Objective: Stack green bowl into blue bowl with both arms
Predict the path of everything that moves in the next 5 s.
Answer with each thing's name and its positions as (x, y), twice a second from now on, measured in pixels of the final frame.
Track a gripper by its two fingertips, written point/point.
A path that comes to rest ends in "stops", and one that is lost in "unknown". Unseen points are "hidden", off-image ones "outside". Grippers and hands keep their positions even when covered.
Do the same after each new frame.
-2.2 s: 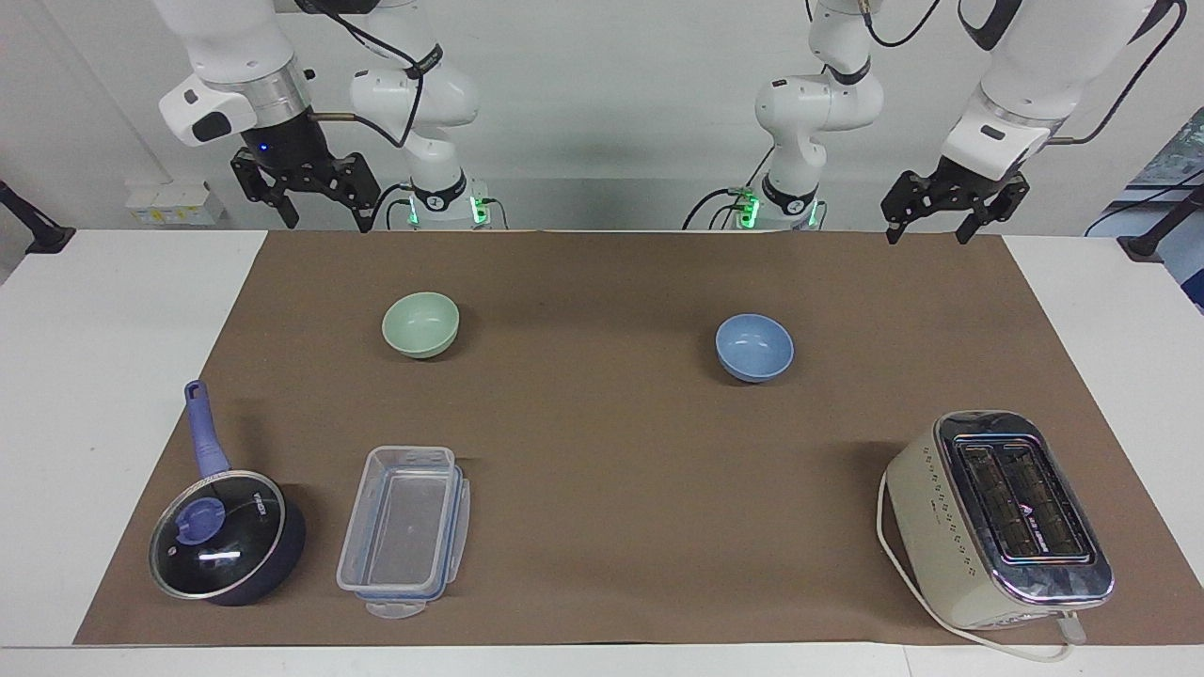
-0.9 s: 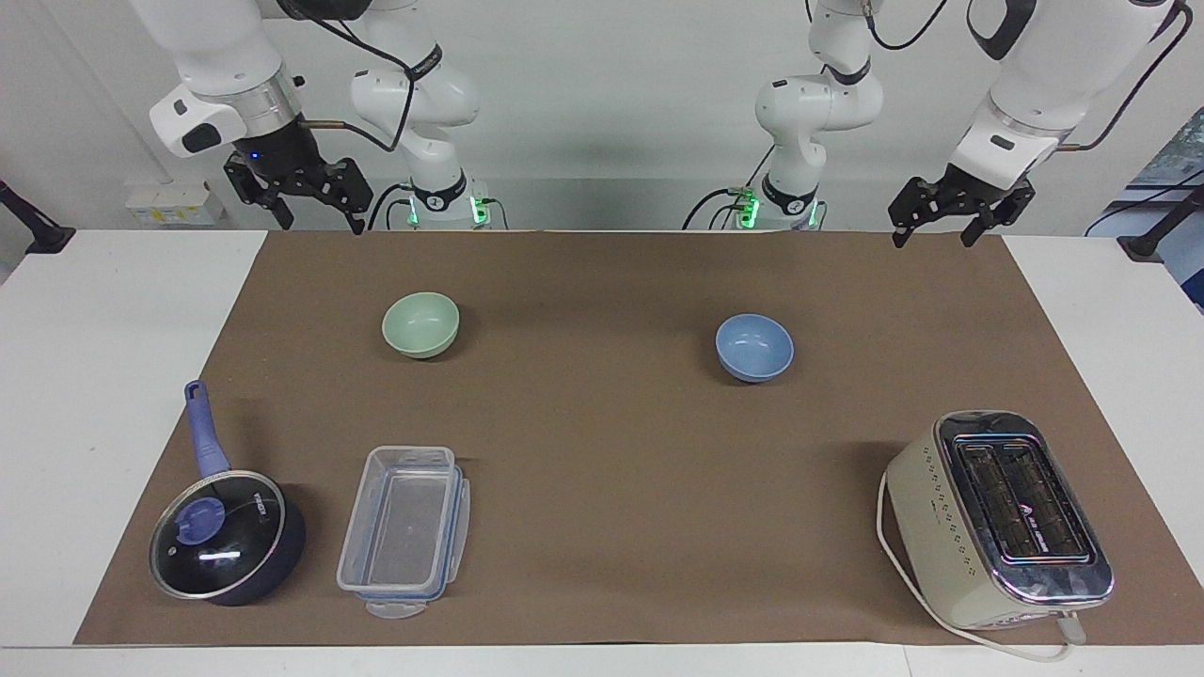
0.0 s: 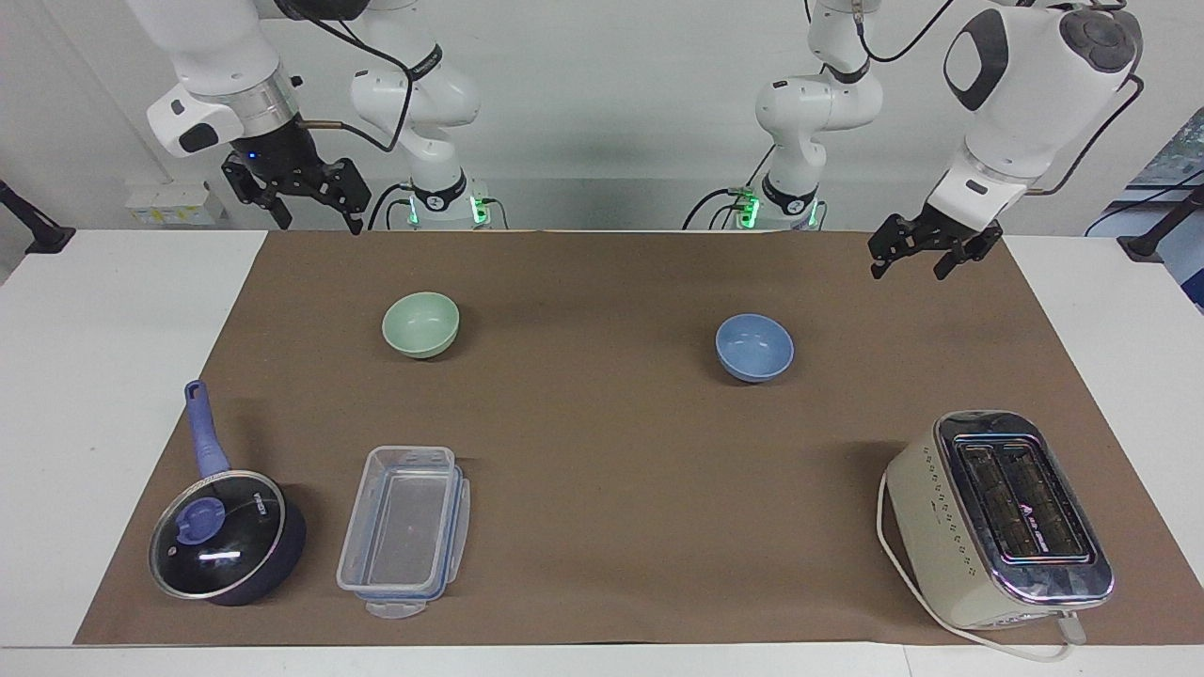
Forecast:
blue bowl: (754, 348) (754, 348) (754, 348) (753, 347) (751, 340) (739, 313) (677, 305) (617, 305) stops
robot's left gripper: (880, 274)/(939, 273) (840, 303)/(894, 304) (784, 330)/(834, 333) (768, 349)/(799, 350) (784, 347)/(787, 347) (785, 317)/(788, 317) (696, 303)/(698, 303) (646, 314)/(652, 314) (664, 327)/(710, 328) (790, 334)/(843, 336) (885, 288)/(948, 290)
robot's right gripper: (289, 224)/(355, 229) (289, 224)/(355, 229) (289, 224)/(355, 229) (289, 224)/(355, 229) (288, 224)/(355, 229) (288, 224)/(355, 229) (288, 224)/(355, 229) (287, 225)/(353, 231) (286, 235)/(351, 241) (314, 262)/(375, 268) (351, 301)/(403, 305)

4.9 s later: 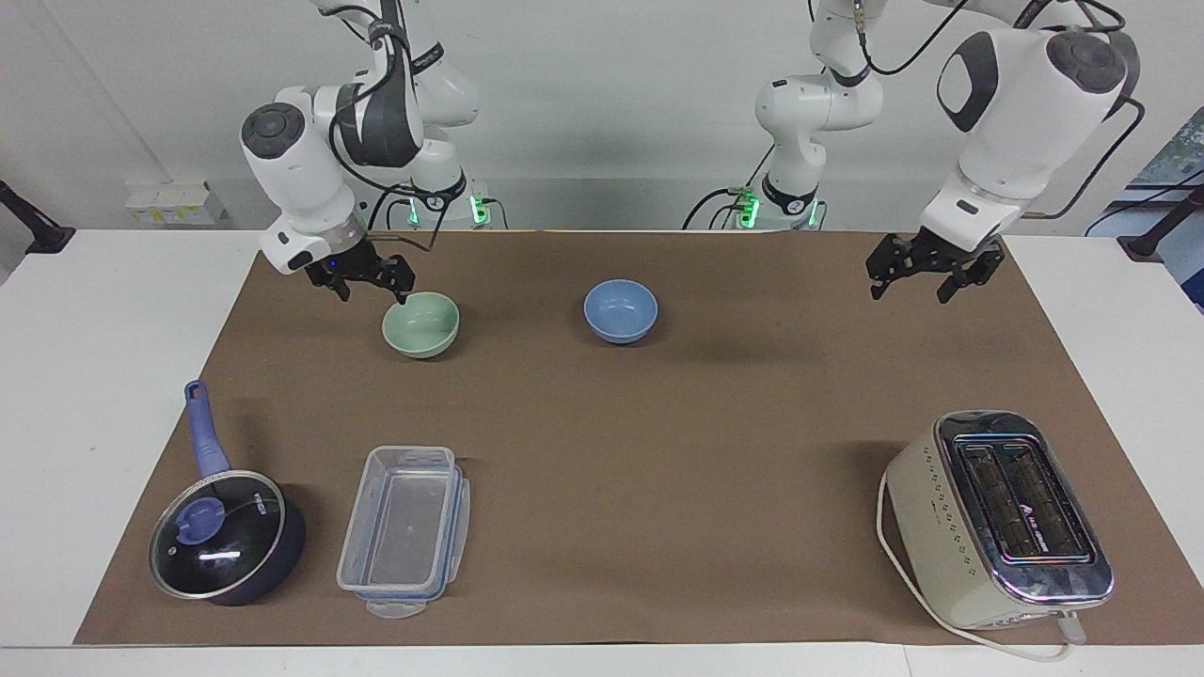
green bowl: (419, 325) (419, 325) (419, 325) (429, 323) (497, 302) (594, 292) (622, 298) (626, 293) (624, 298) (623, 305) (621, 310)
robot's left gripper: (877, 298)/(939, 300) (908, 259)/(973, 259) stops
robot's right gripper: (347, 296)/(400, 299) (358, 315)/(405, 321) (373, 324)/(405, 328) (392, 326)/(395, 327) (451, 299)/(453, 299) (562, 297)/(564, 297) (589, 297)/(590, 297) (589, 294)/(591, 294) (588, 297)/(590, 297) (588, 303)/(591, 303) (580, 303)/(599, 303)

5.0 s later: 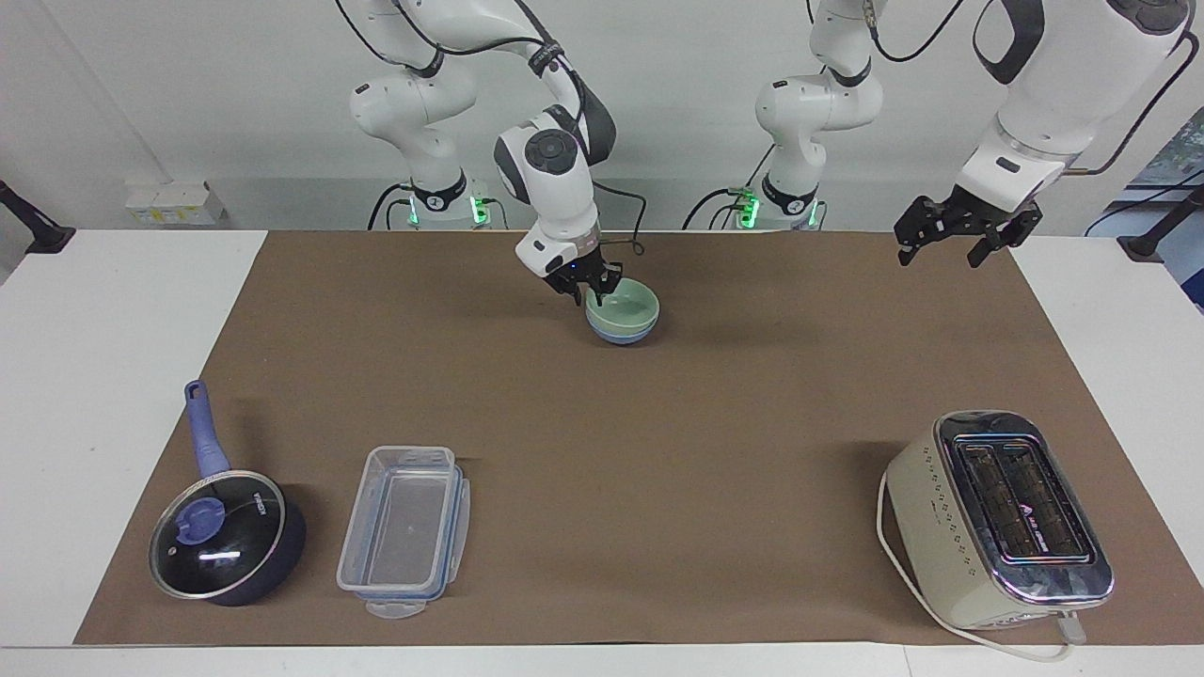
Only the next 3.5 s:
robot's right gripper: (580, 303)/(599, 303) (524, 292)/(576, 292) (388, 272)/(448, 272) (297, 243)/(367, 249) (271, 234)/(342, 244) (267, 232)/(338, 240) (274, 243)/(343, 251) (273, 250)/(341, 258)

